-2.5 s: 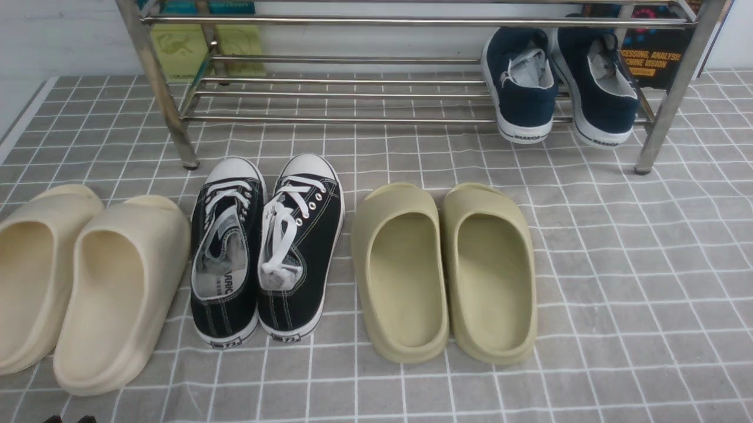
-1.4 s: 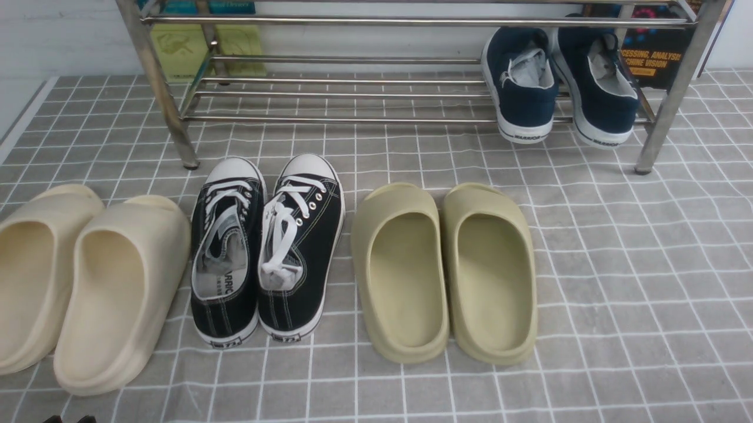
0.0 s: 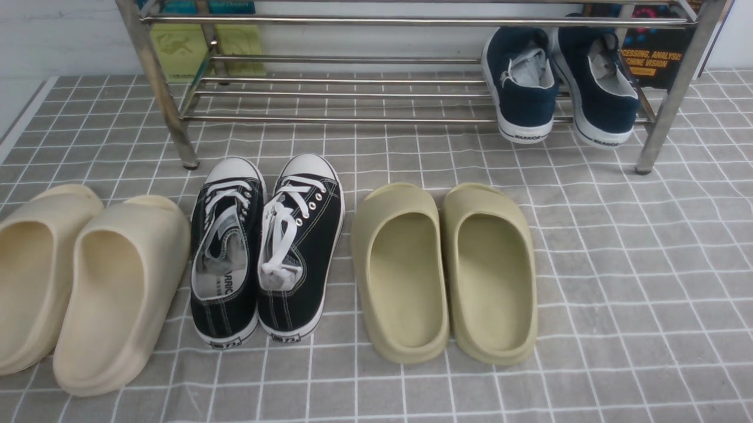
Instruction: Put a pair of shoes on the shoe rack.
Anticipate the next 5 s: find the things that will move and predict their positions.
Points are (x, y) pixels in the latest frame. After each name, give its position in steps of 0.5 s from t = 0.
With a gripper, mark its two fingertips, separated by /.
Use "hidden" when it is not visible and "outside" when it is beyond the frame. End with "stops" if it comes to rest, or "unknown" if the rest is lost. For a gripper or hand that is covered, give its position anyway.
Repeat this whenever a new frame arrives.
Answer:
black canvas sneaker: (228, 251) (228, 251) (228, 251) (227, 250) (223, 248) (230, 175) (241, 129) (244, 133) (251, 174) (260, 134) (270, 94)
robot's left gripper: outside outside (39, 297)/(65, 281) (158, 286)/(185, 274) (205, 287)/(214, 284) (187, 164)/(187, 164) (216, 170)/(216, 170) (218, 179)/(218, 179) (220, 192)/(220, 192) (234, 161)/(234, 161) (245, 104)/(245, 104)

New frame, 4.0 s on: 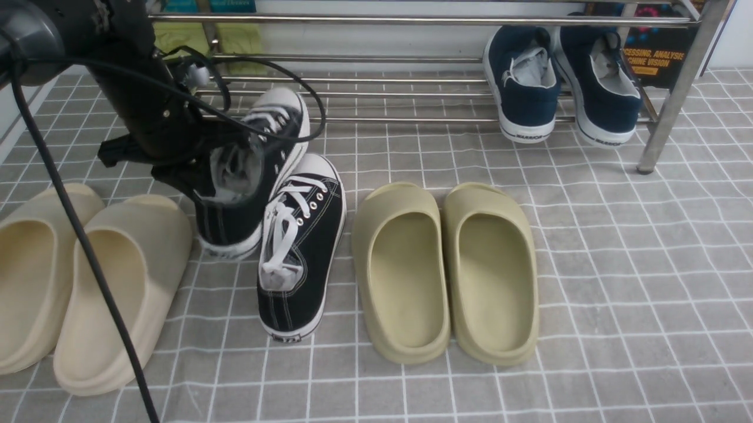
black canvas sneaker: (251, 174) (260, 134) (270, 94) (274, 86) stops
black canvas sneaker: (300, 247) (300, 247) (300, 247) (300, 247) (300, 247) (300, 247) (314, 194) (334, 121) (342, 91) stops
robot's left gripper: (220, 192)/(220, 192) (234, 161)/(234, 161) (245, 104)/(245, 104) (244, 80)/(252, 77) (211, 46)/(248, 32) (265, 240)/(302, 238) (300, 207)/(304, 206) (323, 105)/(326, 104) (325, 72)/(326, 71) (301, 48)/(332, 39) (295, 68)/(299, 68)

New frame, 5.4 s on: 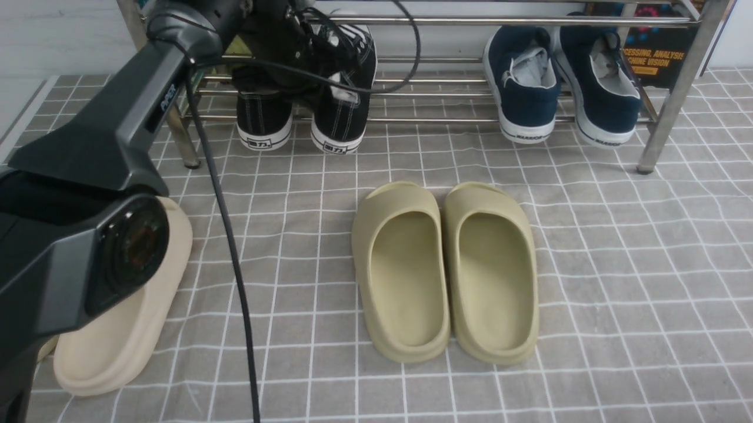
black canvas sneaker: (344, 85) (345, 87) (348, 84) (360, 75) (365, 73) (363, 79) (361, 86) stops
robot's left gripper: (332, 100)/(332, 100) (331, 55)/(331, 55) (323, 88)/(346, 80) (348, 81)/(348, 81) (344, 67)/(354, 62) (308, 41)/(327, 37) (233, 16)/(233, 16) (30, 115)/(30, 115) (56, 339)/(56, 339) (70, 387)/(70, 387) outside

